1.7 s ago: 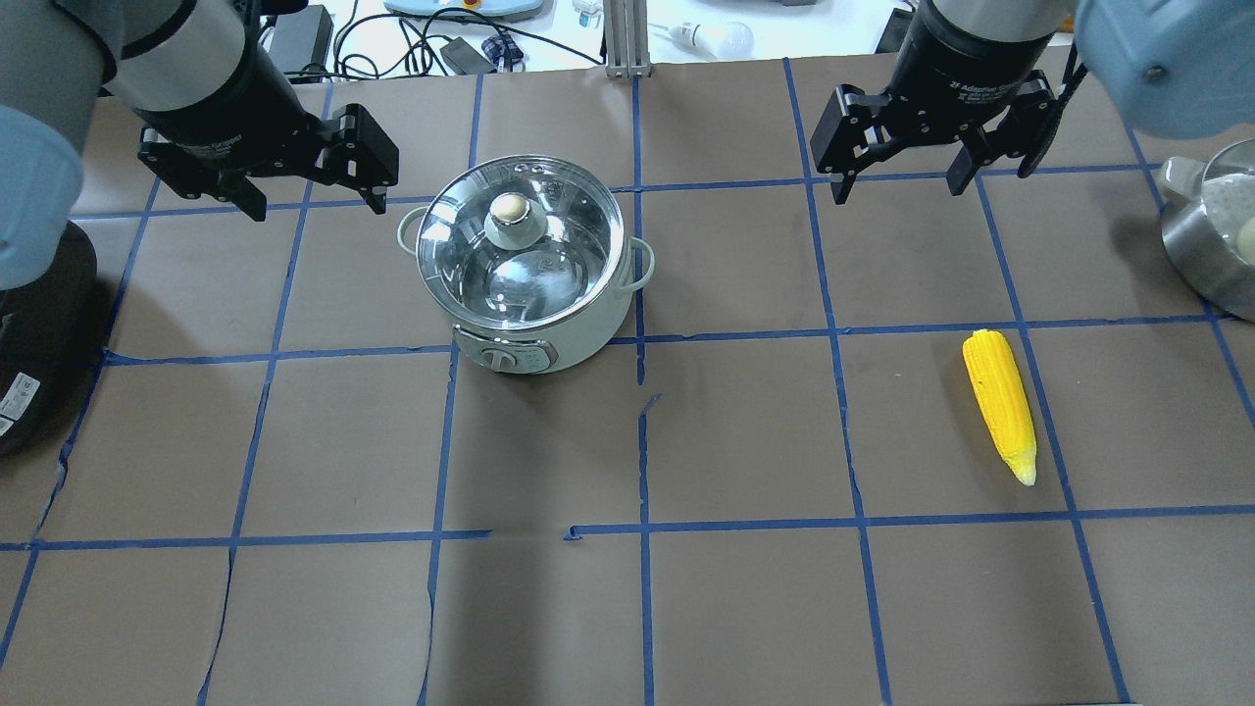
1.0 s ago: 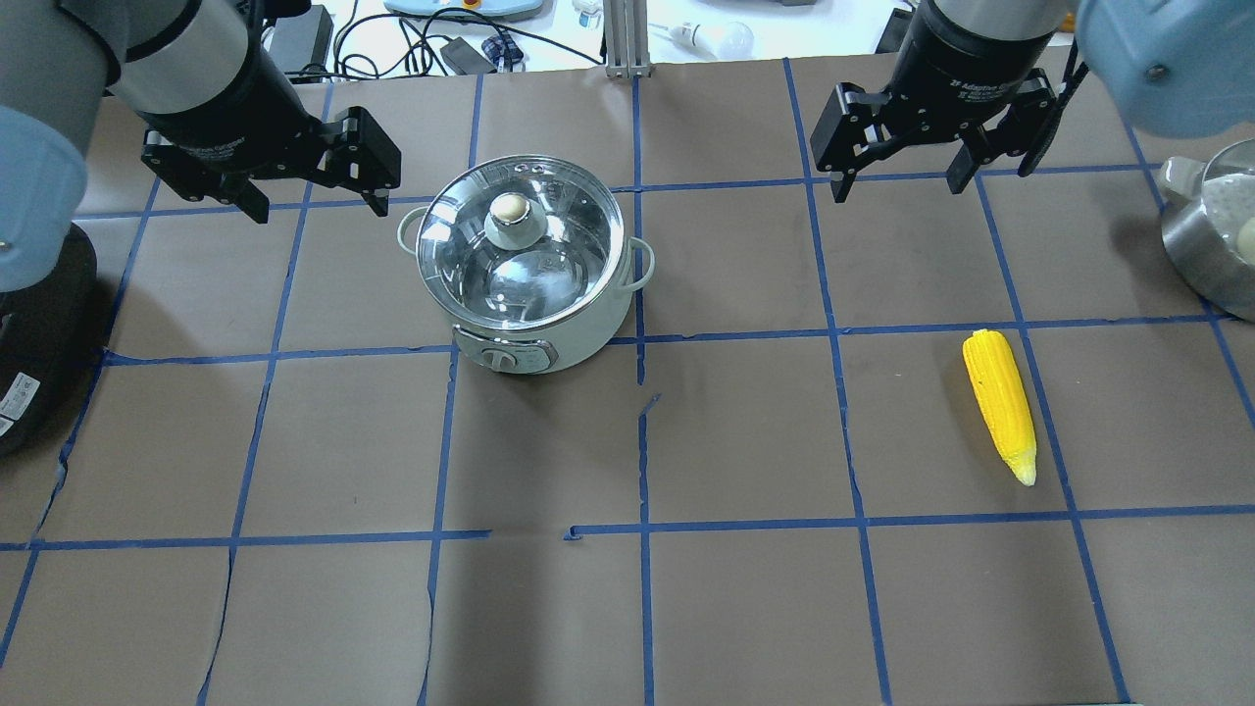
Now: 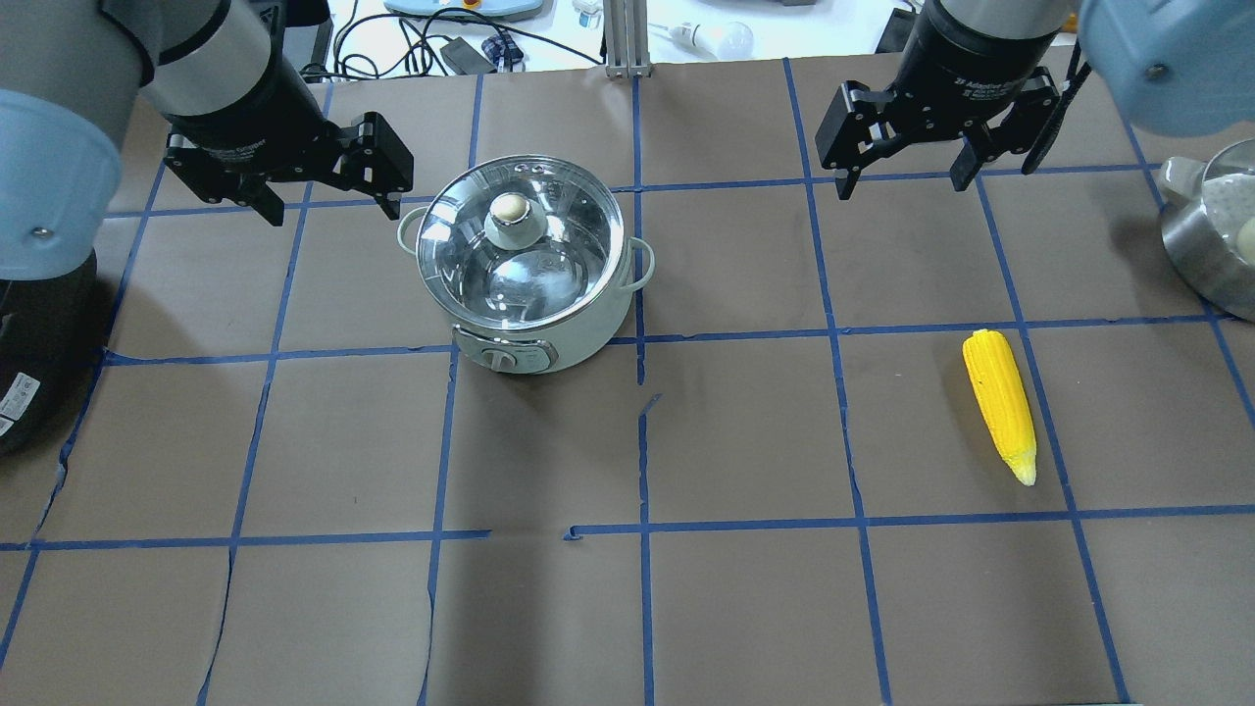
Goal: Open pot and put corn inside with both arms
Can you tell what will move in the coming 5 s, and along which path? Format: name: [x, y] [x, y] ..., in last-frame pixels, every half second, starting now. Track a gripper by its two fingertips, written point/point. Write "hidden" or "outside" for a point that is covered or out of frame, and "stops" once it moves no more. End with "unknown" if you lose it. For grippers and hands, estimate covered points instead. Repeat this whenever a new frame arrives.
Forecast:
robot's left gripper: [291, 211]/[396, 204] [300, 207]/[403, 200] [304, 208]/[407, 201] [299, 206]/[404, 199] [344, 178]/[442, 169] [436, 174]/[518, 160] [464, 195]/[540, 182] [471, 199]/[544, 187] [475, 202]/[543, 191] [485, 210]/[551, 198] [488, 214]/[550, 203]
robot's right gripper: [846, 188]/[951, 182] [847, 189]/[951, 183] [845, 191]/[950, 185] [844, 191]/[948, 185] [836, 191]/[939, 187] [835, 191]/[938, 187] [834, 190]/[937, 186] [833, 189]/[937, 185] [833, 192]/[936, 188] [856, 178]/[960, 177] [907, 172]/[1010, 175]

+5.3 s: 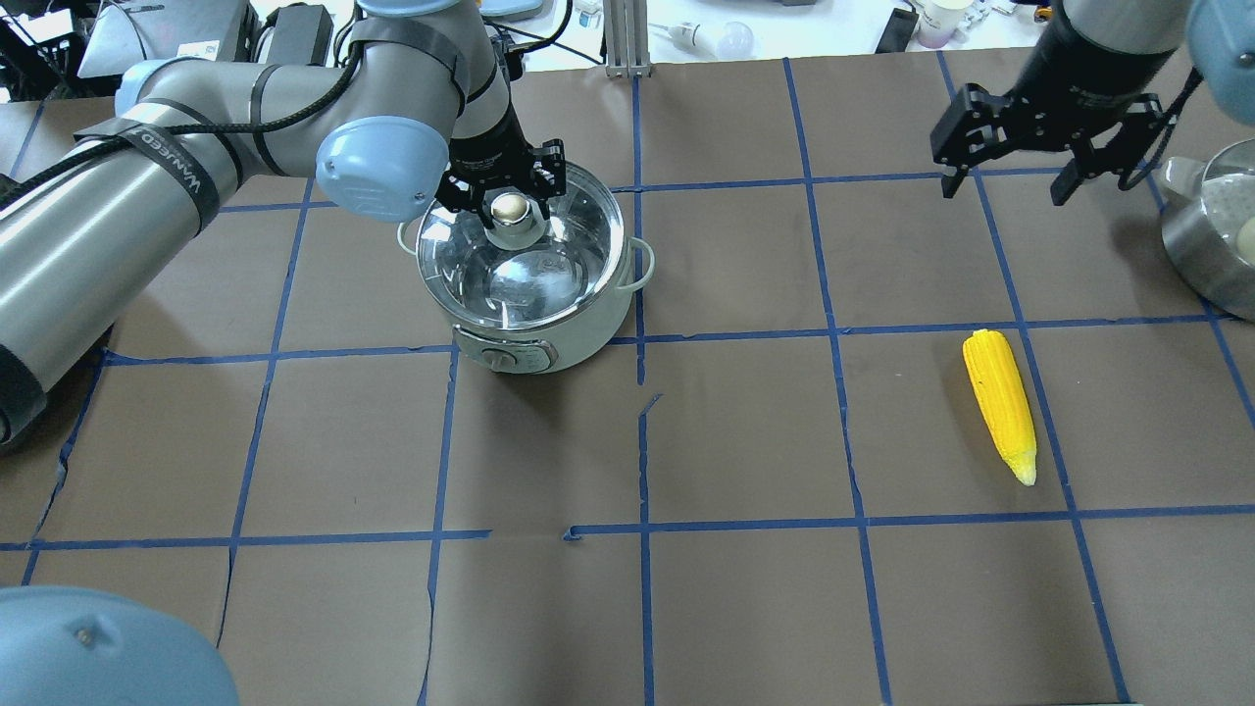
glass pot lid: [520, 241] [521, 245] [514, 231] [463, 211] [371, 196] [255, 271] [257, 316] [260, 326] [260, 332] stops
yellow corn cob: [1000, 404] [1000, 404] [1000, 404] [1000, 404] [1000, 404] [992, 397] [979, 333] [893, 269] [778, 231] [682, 237] [585, 242]
robot's left gripper: [493, 215]/[547, 206] [500, 219]/[540, 213] [490, 200]/[532, 193] [415, 167]/[460, 162] [293, 185]/[336, 182] [230, 244]/[268, 243] [234, 289]/[270, 287] [238, 304]/[273, 300] [232, 308]/[267, 304] stops
robot's right gripper: [960, 197]/[1058, 205] [951, 281]/[1031, 280] [938, 339]/[1011, 331] [958, 379]/[1027, 376] [961, 392]/[1018, 389] [974, 395]/[1003, 393] [961, 326]/[987, 326] [859, 237]/[886, 236] [710, 189]/[737, 188] [576, 178]/[603, 180] [528, 206]/[554, 209]

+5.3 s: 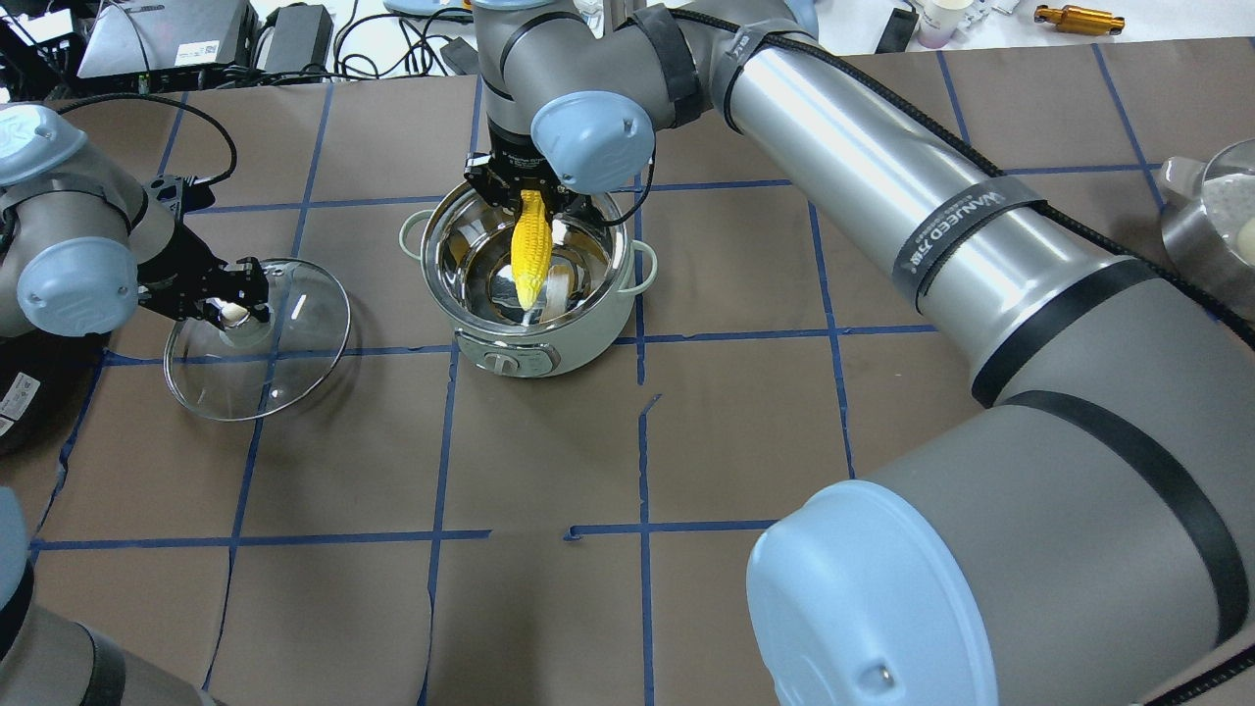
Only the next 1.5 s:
robot's left gripper: [236, 317]/[271, 309] [227, 313]/[276, 302] [193, 287]/[264, 273] [135, 253]/[220, 237]
robot's right gripper: [528, 222]/[553, 224] [523, 235]/[563, 237] [521, 212]/[600, 217] [654, 167]/[746, 174]

